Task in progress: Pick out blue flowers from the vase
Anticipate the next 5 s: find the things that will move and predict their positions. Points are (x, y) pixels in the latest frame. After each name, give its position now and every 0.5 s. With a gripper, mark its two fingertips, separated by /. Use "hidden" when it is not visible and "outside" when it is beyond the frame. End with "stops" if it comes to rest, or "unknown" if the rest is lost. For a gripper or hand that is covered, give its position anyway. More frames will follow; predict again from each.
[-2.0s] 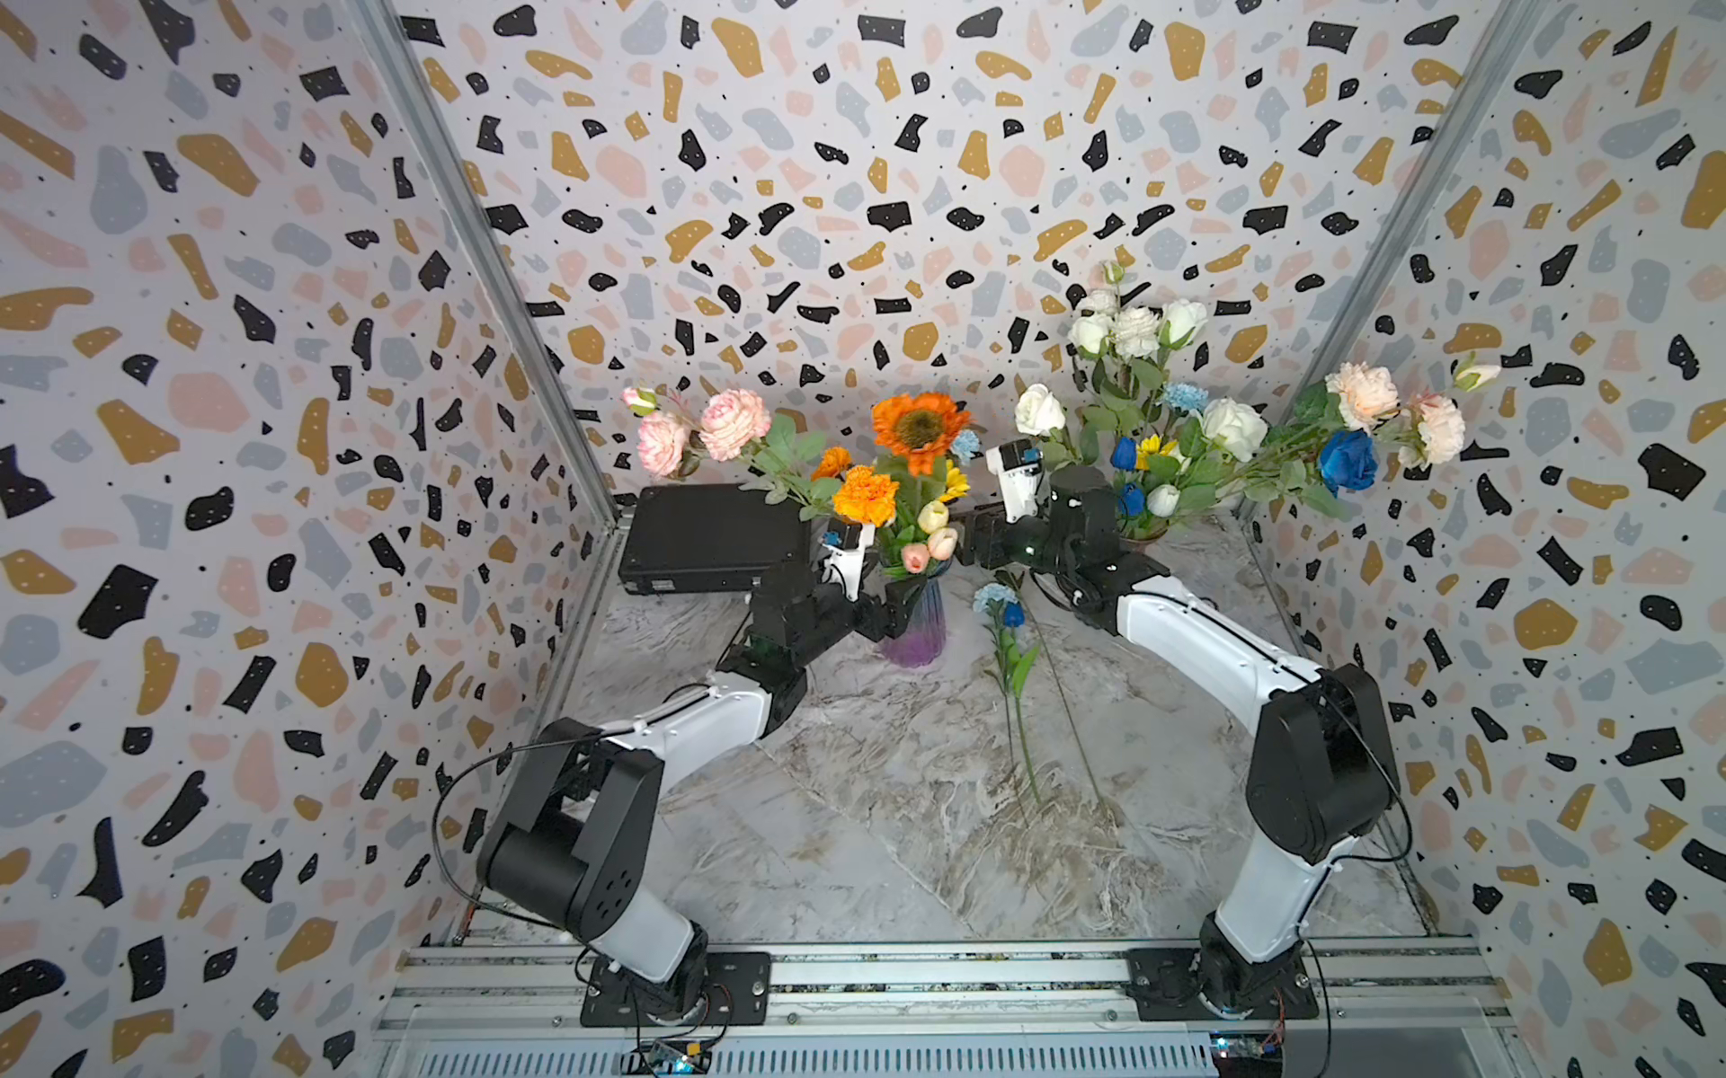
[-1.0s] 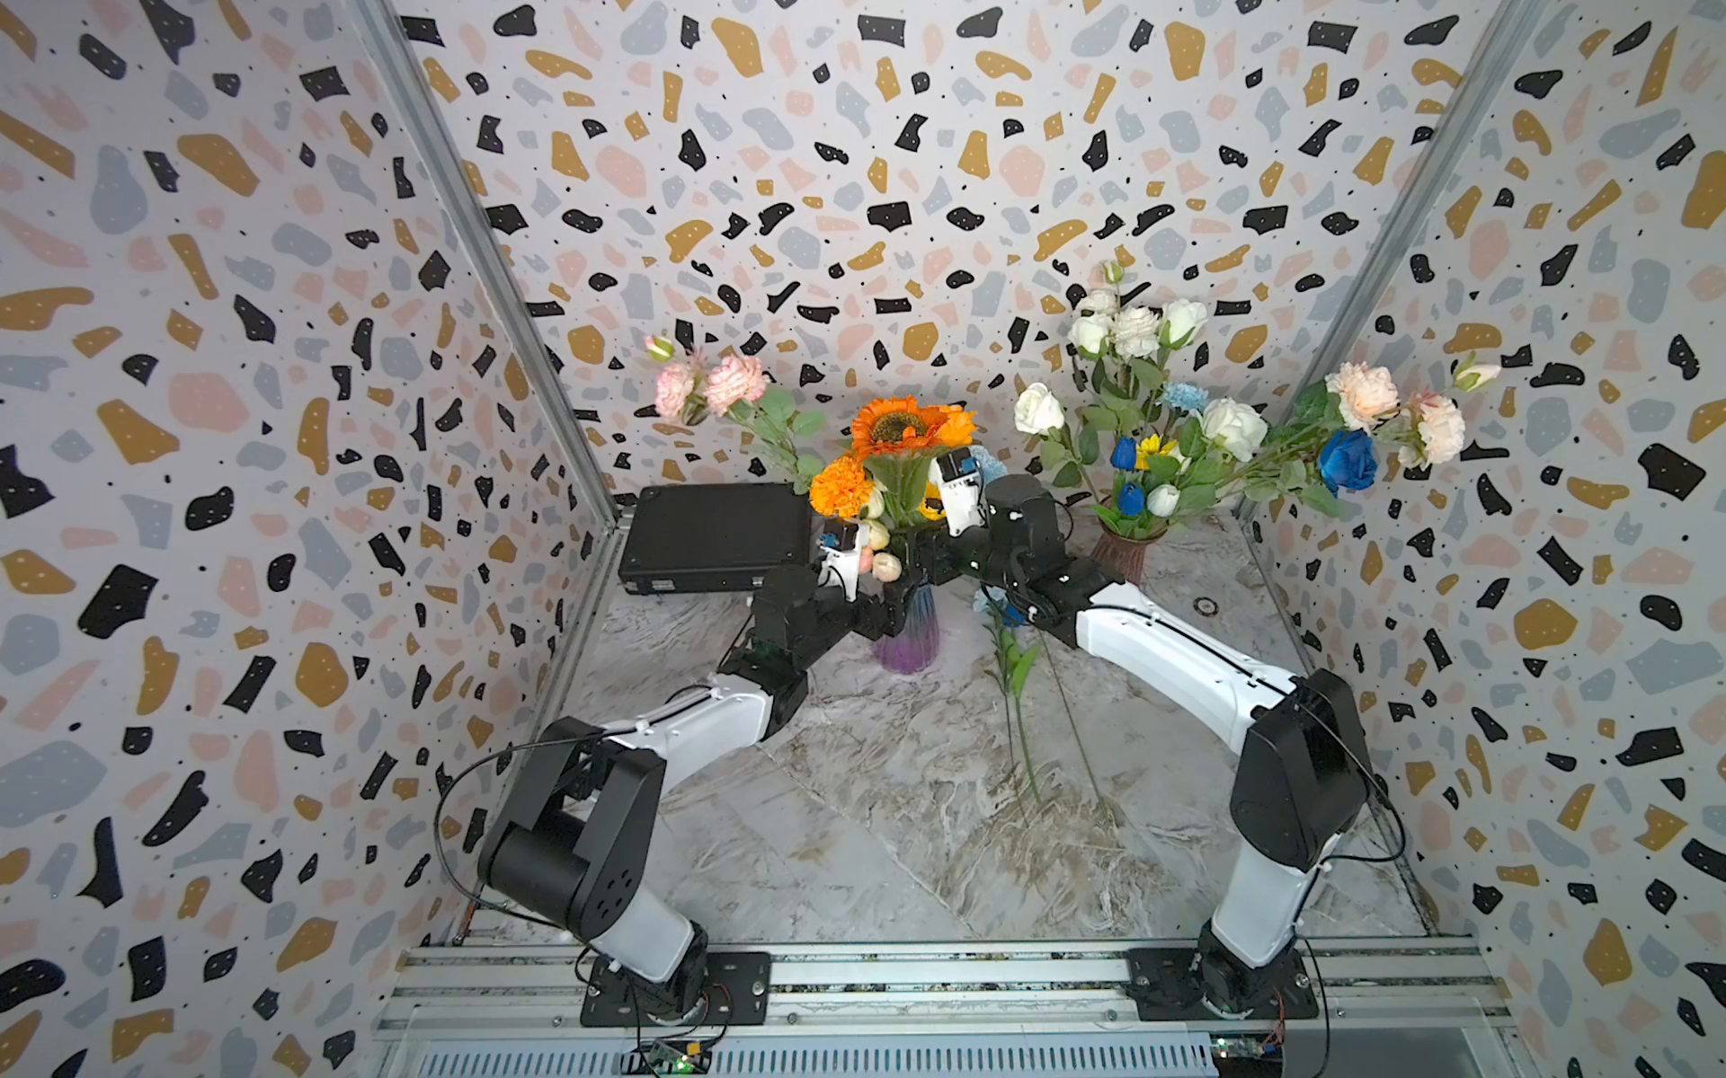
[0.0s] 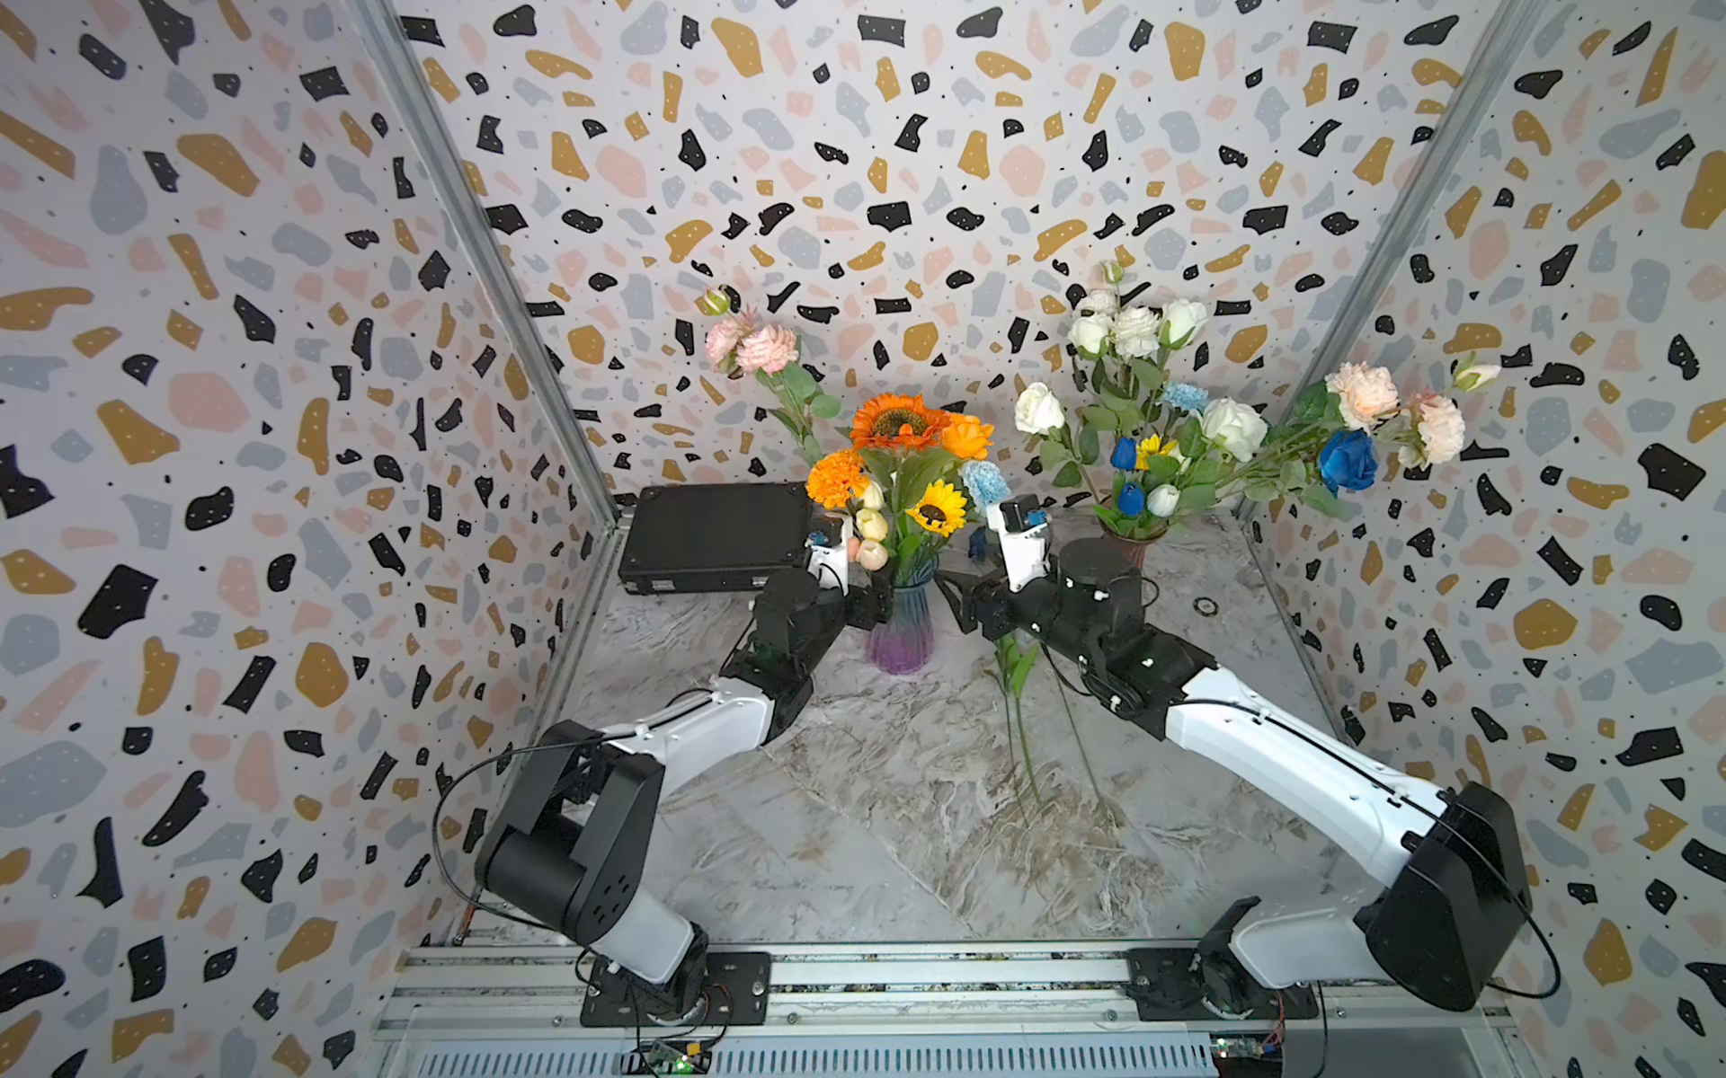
light blue carnation: (968, 509) (965, 513) (964, 513) (963, 509) (960, 504) (963, 499) (985, 481) (965, 502) (950, 527) (927, 523) (903, 529)
robot's right gripper: (938, 572)/(987, 549) (961, 555)/(992, 545) (951, 534)/(979, 527) (944, 520)/(969, 515) (942, 514)/(956, 512) (944, 507)/(947, 507) (977, 477)/(980, 476) (944, 518)/(948, 516) (946, 545)/(948, 543) (937, 511)/(939, 509) (899, 538)/(901, 535)

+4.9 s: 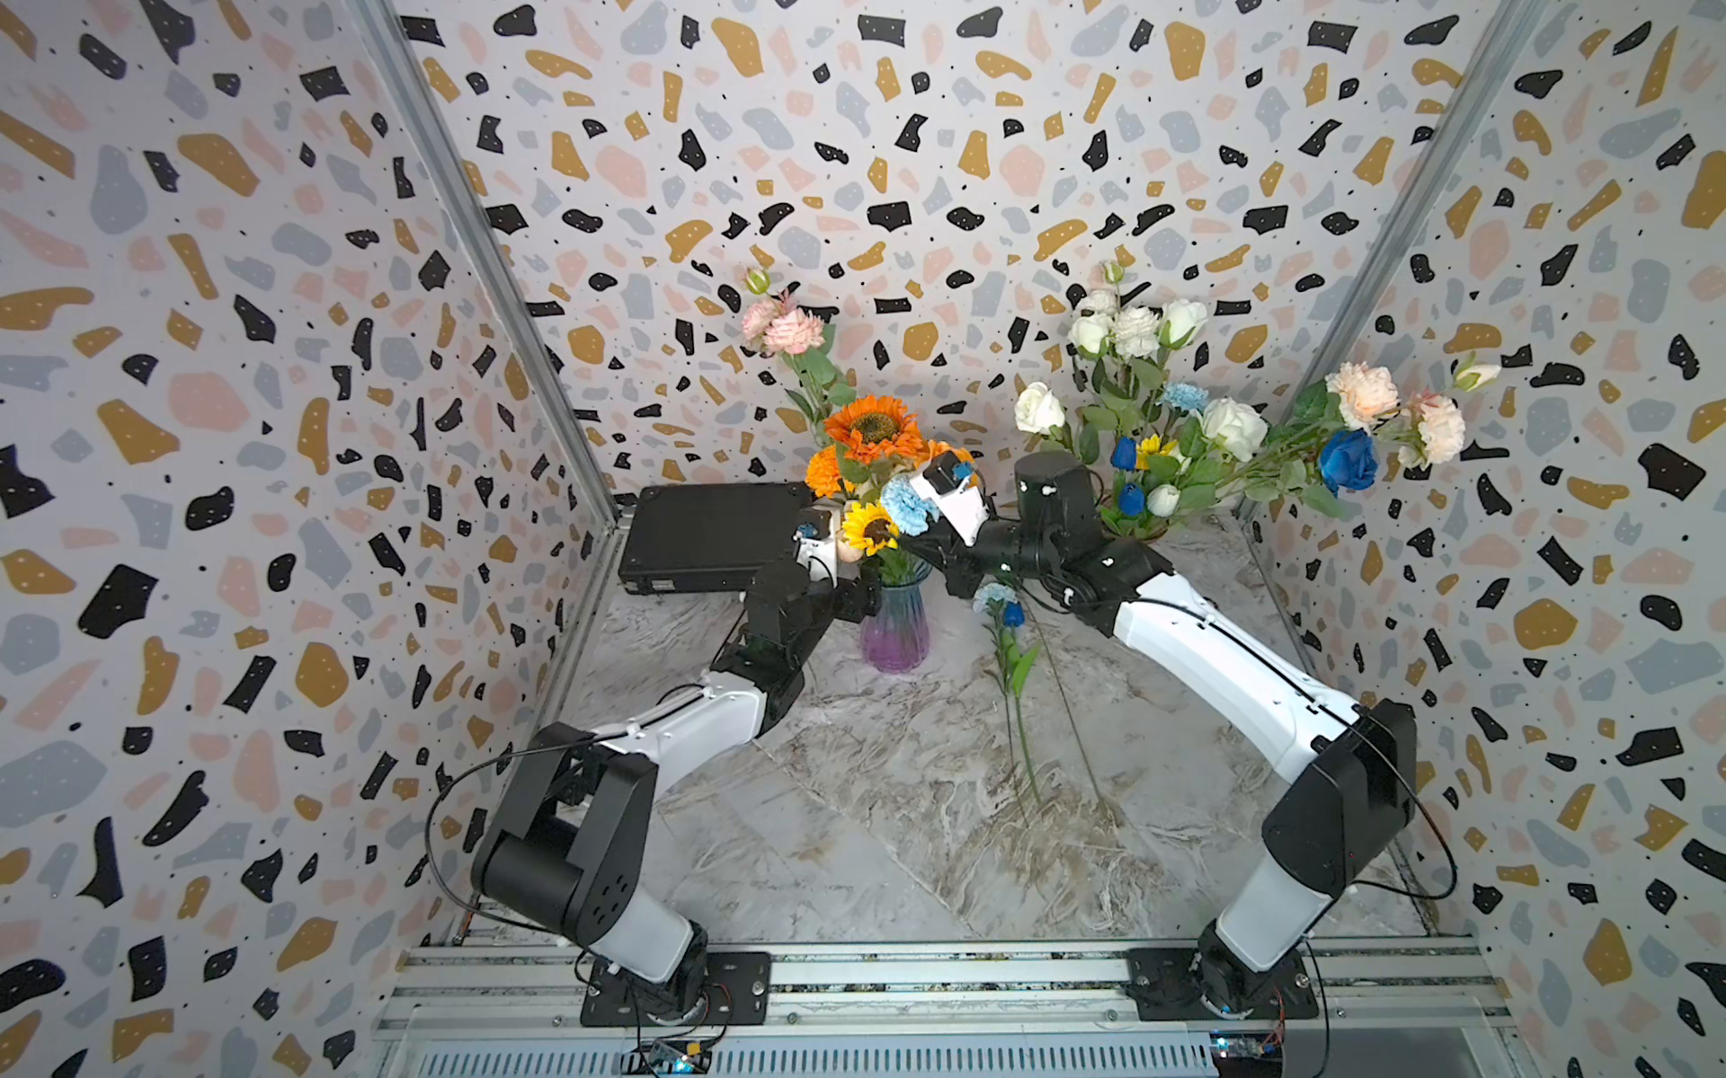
light blue carnation: (909, 520) (898, 544) (893, 550) (887, 538) (876, 538) (874, 550) (876, 550) (879, 547) (895, 520) (922, 487) (1005, 447)
robot's right gripper: (900, 542)/(902, 540) (894, 555)/(907, 533) (881, 558)/(909, 516) (885, 536)/(918, 493) (879, 535)/(916, 487) (863, 553)/(898, 502) (864, 571)/(898, 517) (855, 550)/(882, 512) (887, 511)/(902, 490) (893, 489)/(909, 466) (980, 438)/(1001, 412)

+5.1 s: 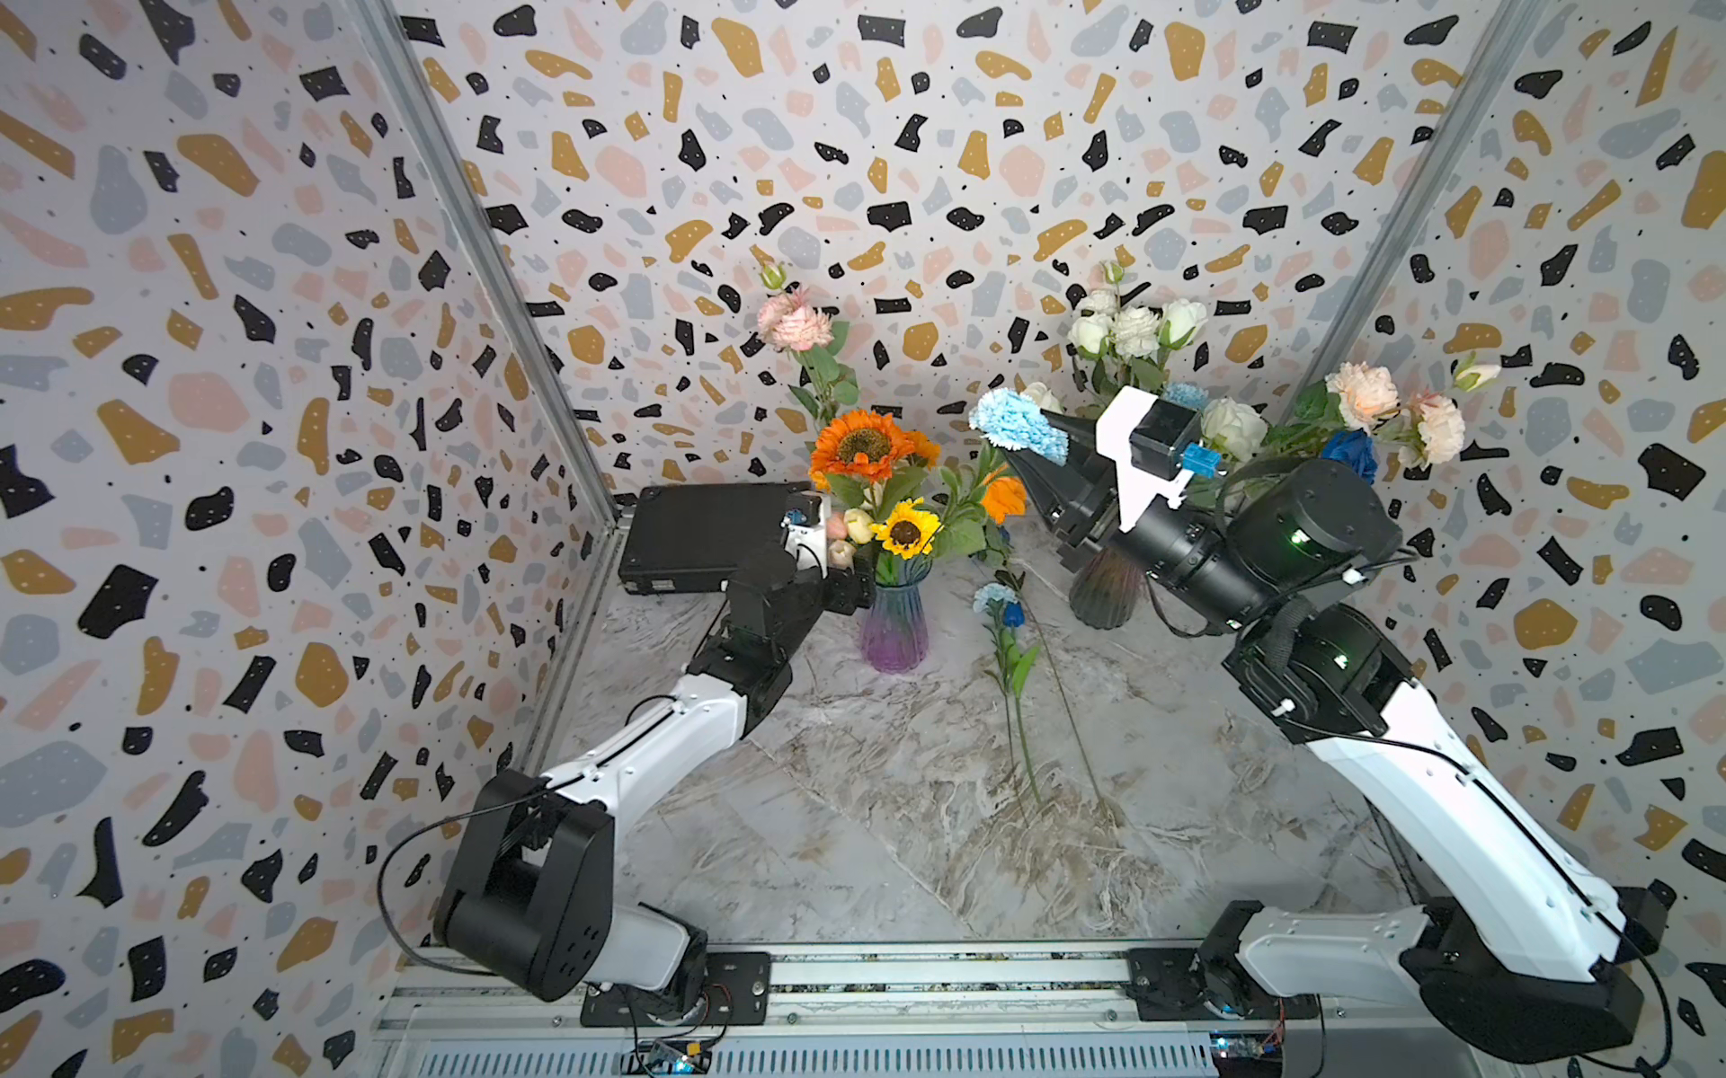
light blue carnation: (1025, 439) (1103, 450) (1064, 523) (1024, 597) (994, 635) (971, 646) (957, 652) stops
purple glass vase: (895, 620) (895, 620) (895, 620) (895, 620) (895, 620) (895, 620) (895, 620) (895, 618) (891, 615) (871, 606) (854, 595)
robot's left gripper: (814, 531)/(874, 543) (808, 546)/(868, 558) (805, 549)/(866, 562) (804, 555)/(864, 568) (809, 593)/(867, 608) (843, 607)/(898, 626) (854, 607)/(907, 622) (868, 590)/(920, 604) (860, 585)/(915, 598) (837, 577)/(896, 589) (808, 571)/(866, 580)
robot's right gripper: (998, 438)/(1019, 412) (1076, 446)/(1101, 426) (1033, 543)/(1053, 532) (1027, 581)/(1044, 574) (988, 569)/(1003, 563) (988, 573)/(1035, 558) (1040, 590)/(1099, 575) (1046, 599)/(1106, 585) (1052, 602)/(1112, 588) (1098, 596)/(1161, 593) (1125, 593)/(1189, 595)

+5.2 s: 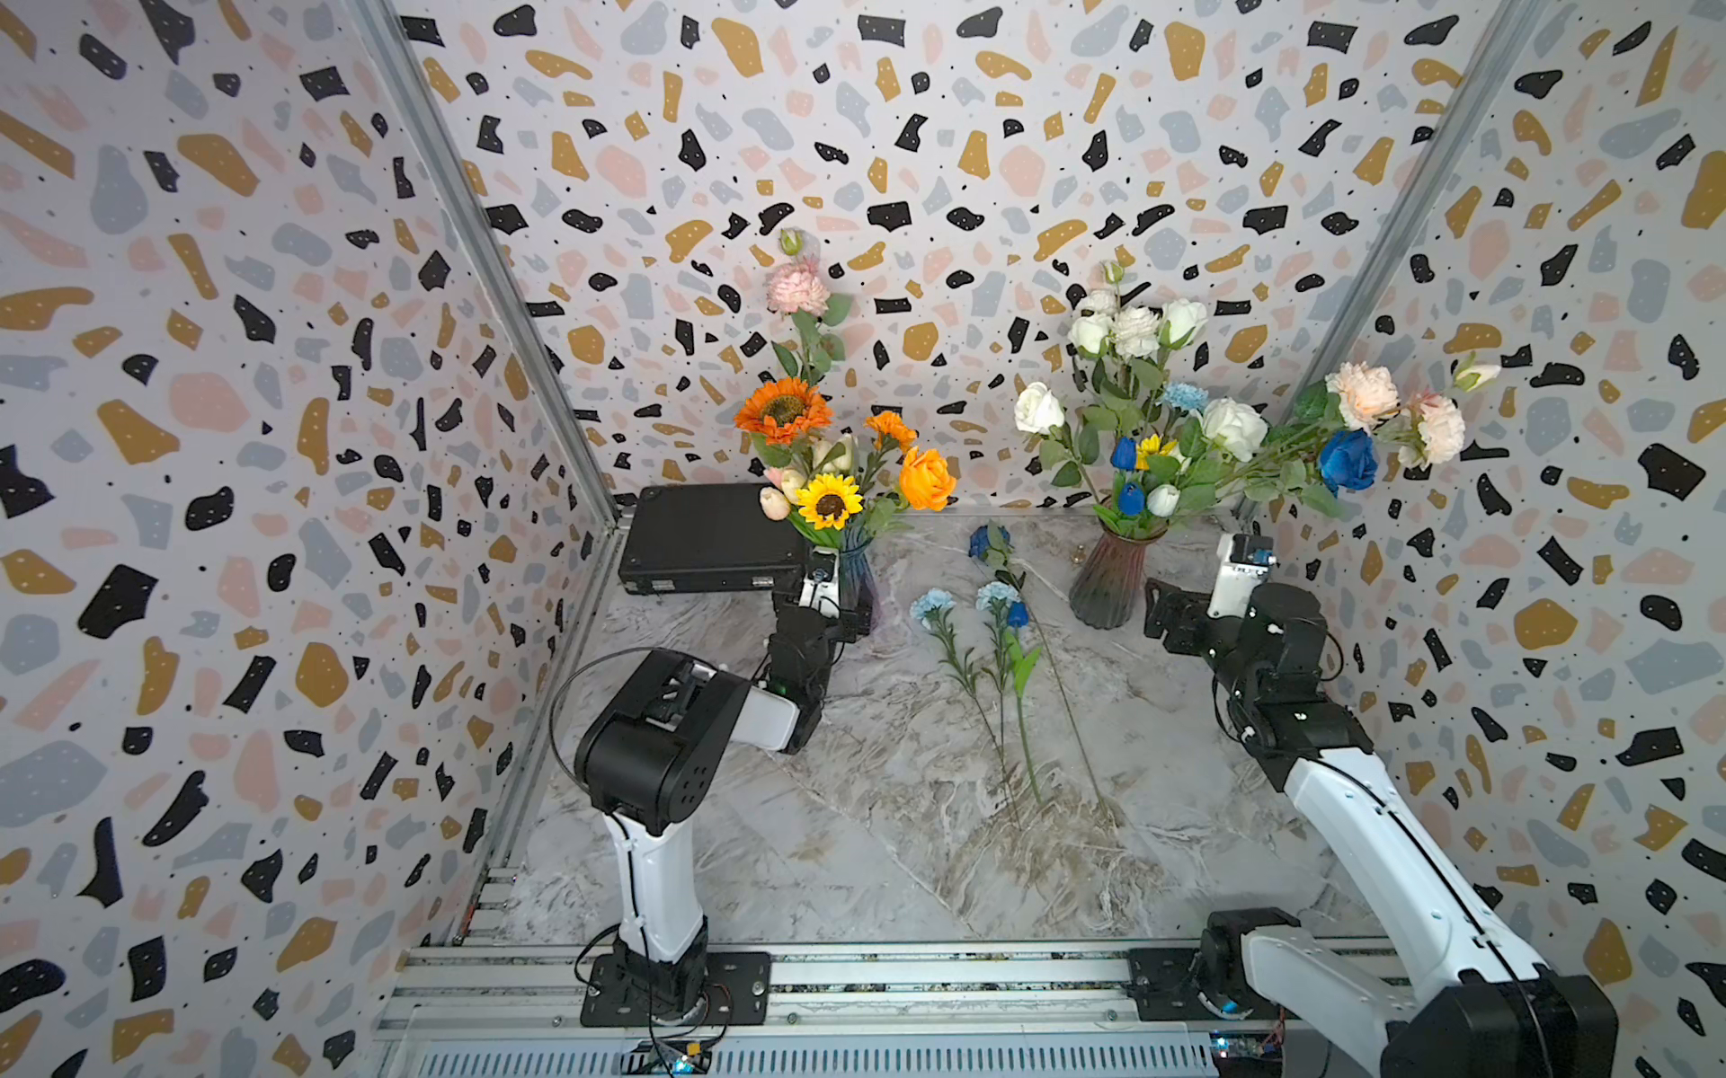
large blue rose: (1305, 474) (1305, 474) (1305, 474) (1305, 474) (1304, 471) (1291, 460) (1290, 464) (1289, 477) (1274, 482) (1259, 486) (1259, 495)
robot's left gripper: (802, 568)/(862, 577) (809, 570)/(869, 582) (821, 573)/(883, 591) (901, 568)/(961, 602) (1009, 517)/(1060, 566) (1069, 511)/(1113, 572) (1114, 473)/(1157, 539) (1130, 483)/(1170, 551) (1128, 485)/(1167, 554) (1118, 502)/(1156, 570) (1099, 502)/(1140, 569)
robot's right gripper: (1150, 582)/(1213, 591) (1201, 548)/(1248, 565) (1195, 541)/(1235, 553) (1234, 533)/(1262, 549) (1238, 498)/(1257, 506) (1211, 469)/(1227, 470) (1206, 455)/(1221, 459) (1187, 461)/(1200, 464) (1165, 471)/(1177, 471) (1129, 493)/(1147, 494) (1127, 502)/(1142, 503)

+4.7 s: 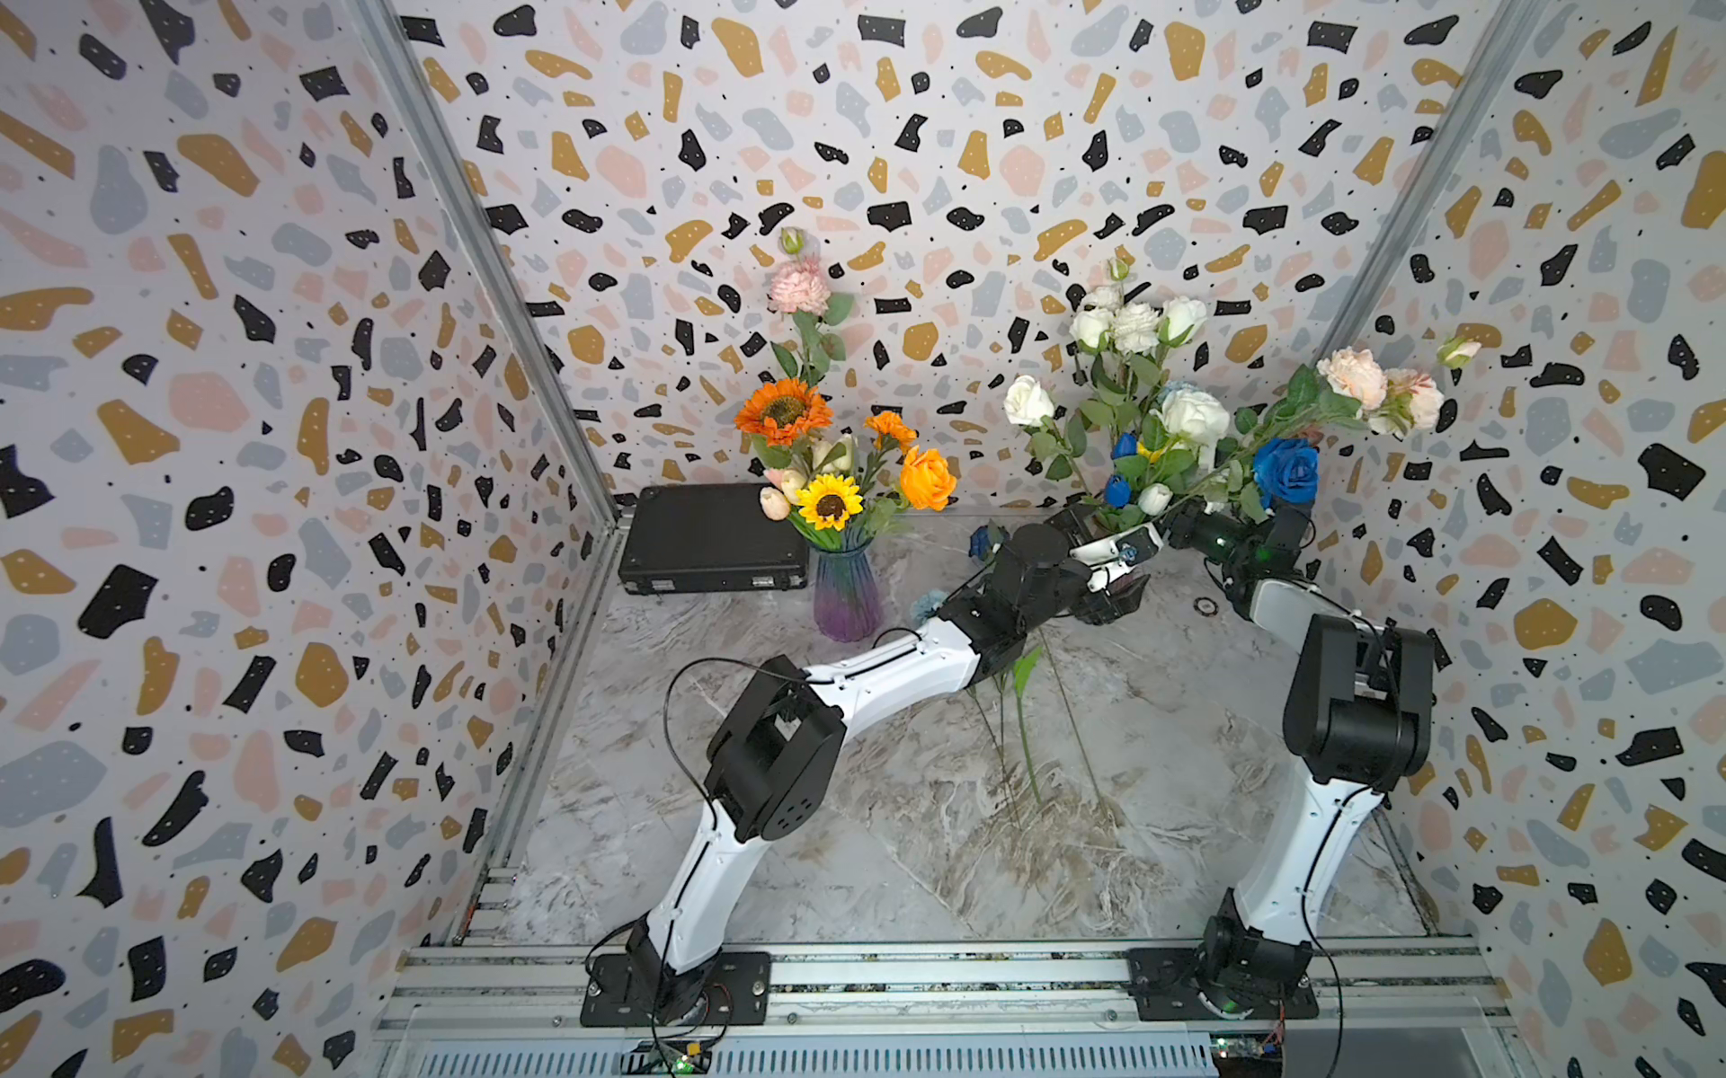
large blue rose: (1254, 488) (1262, 498) (1276, 501) (1284, 531) (1278, 571) (1274, 594) (1273, 598) (1266, 575) (1259, 552) (1253, 507) (1118, 481)
brown ribbed glass vase: (1106, 577) (1100, 586) (1095, 598) (1106, 628) (1108, 641) stops
robot's left gripper: (1113, 509)/(1150, 576) (1092, 496)/(1135, 562) (1087, 501)/(1130, 567) (1086, 505)/(1129, 574) (1114, 562)/(1154, 643) (1150, 554)/(1193, 634) (1184, 567)/(1222, 633) (1226, 565)/(1242, 592) (1238, 573)/(1240, 575) (1238, 524)/(1240, 527) (1150, 496)/(1152, 499)
robot's right gripper: (1128, 495)/(1144, 496) (1128, 506)/(1140, 507) (1128, 519)/(1135, 520) (1138, 546)/(1146, 548) (1150, 564)/(1162, 567) stops

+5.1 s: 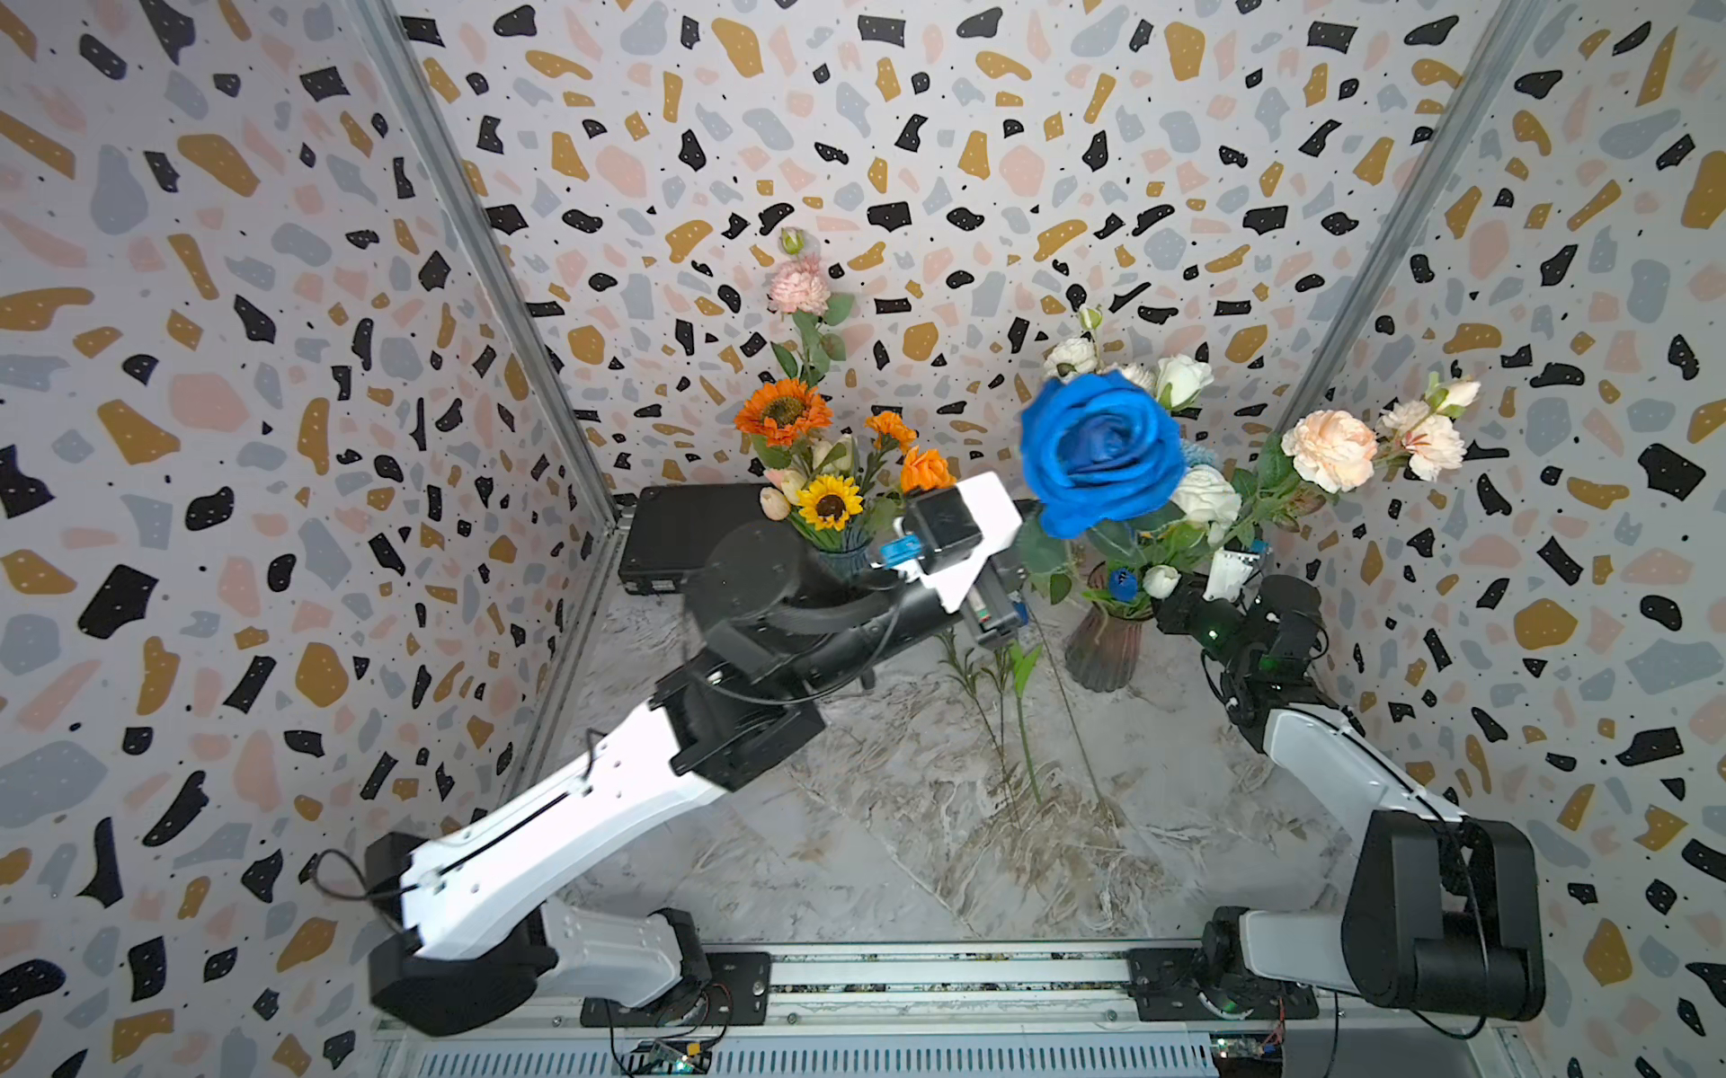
large blue rose: (1084, 477) (1009, 449) (960, 434) (998, 477) (984, 528) (963, 620) (952, 639) stops
robot's left gripper: (1096, 493)/(1098, 497) (935, 475)/(937, 477) (971, 484)/(973, 485) (1008, 508)/(1010, 508) (986, 540)/(987, 540) (971, 571)/(972, 571) (953, 576)/(981, 583) (976, 510)/(1014, 523) (997, 450)/(1042, 478) (1099, 497)/(1141, 542) (1103, 597)/(1141, 639)

